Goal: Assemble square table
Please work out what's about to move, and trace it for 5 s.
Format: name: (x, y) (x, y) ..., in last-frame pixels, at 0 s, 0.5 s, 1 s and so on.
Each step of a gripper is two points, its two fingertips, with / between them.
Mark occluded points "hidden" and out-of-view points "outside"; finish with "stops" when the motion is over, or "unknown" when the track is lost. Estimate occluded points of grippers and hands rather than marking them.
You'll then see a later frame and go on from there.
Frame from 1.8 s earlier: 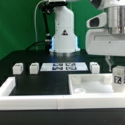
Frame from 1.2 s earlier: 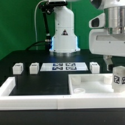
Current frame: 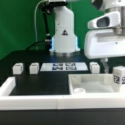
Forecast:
gripper: (111, 73)/outside (114, 73)/outside (118, 73)/outside (116, 73)/outside (115, 73)/outside (117, 72)/outside (113, 71)/outside (111, 72)/outside (112, 73)/outside (112, 73)/outside (117, 73)/outside

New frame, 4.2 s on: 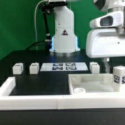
gripper: (112, 73)/outside (114, 73)/outside (117, 73)/outside (116, 73)/outside (113, 73)/(124, 73) (106, 72)/outside (104, 63)/outside (101, 58)/(124, 57) (101, 58)/(124, 57) (96, 58)/(117, 56) (92, 56)/(111, 55)

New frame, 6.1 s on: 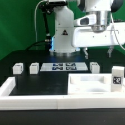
white table leg: (95, 68) (95, 68) (95, 68) (95, 68) (95, 68) (95, 68) (95, 68) (95, 68) (94, 68) (92, 64) (90, 54)
gripper: (90, 58)/(106, 57) (89, 59)/(106, 58) (88, 59)/(105, 57) (87, 58)/(103, 57) (86, 59)/(102, 59) (87, 62)/(102, 62) (86, 66)/(101, 66) (85, 67)/(100, 67) (89, 67)/(96, 67) (89, 67)/(95, 67) (85, 51)/(92, 51)

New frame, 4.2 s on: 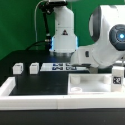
white table leg: (93, 68) (91, 62) (89, 49) (91, 47) (92, 46) (94, 46) (95, 36) (90, 42) (87, 43) (83, 47) (80, 52)
gripper: (89, 67)/(96, 67) (87, 62)/(93, 62) (85, 49)/(92, 49) (86, 51)/(93, 51) (88, 42)/(96, 42) (88, 45)/(97, 44) (89, 34)/(99, 33) (84, 40)/(93, 39) (80, 41)/(90, 41) (75, 42)/(86, 42) (74, 51)/(85, 50)

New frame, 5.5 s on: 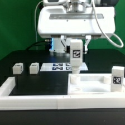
white table leg: (76, 56) (77, 62) (77, 69) (77, 73) (77, 74) (78, 77) (78, 78) stops
gripper: (71, 51)/(82, 51) (71, 58)/(82, 59) (71, 66)/(81, 67) (70, 69)/(81, 70) (71, 71)/(82, 71) (72, 75)/(82, 76) (72, 75)/(82, 76) (65, 75)/(88, 76) (64, 67)/(88, 67) (66, 65)/(90, 65) (62, 68)/(86, 67)

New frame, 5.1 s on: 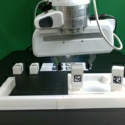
white table leg: (117, 79) (117, 79) (116, 79) (116, 79) (116, 78) (116, 78) (116, 78) (116, 78) (115, 78) stops
white table leg: (77, 79) (77, 79) (75, 78) (76, 78) (77, 79) (77, 79) (77, 79) (77, 79) (77, 79) (76, 79) (76, 80)
white square tabletop: (95, 85) (95, 85) (94, 85) (93, 85) (92, 84) stops
gripper: (62, 69)/(85, 67) (64, 70)/(83, 69) (68, 70)/(79, 70) (71, 69)/(80, 71) (74, 69)/(80, 72) (71, 68)/(85, 74) (68, 69)/(92, 72) (66, 71)/(91, 70) (66, 72)/(88, 70) (71, 72)/(82, 70) (70, 71)/(81, 71)

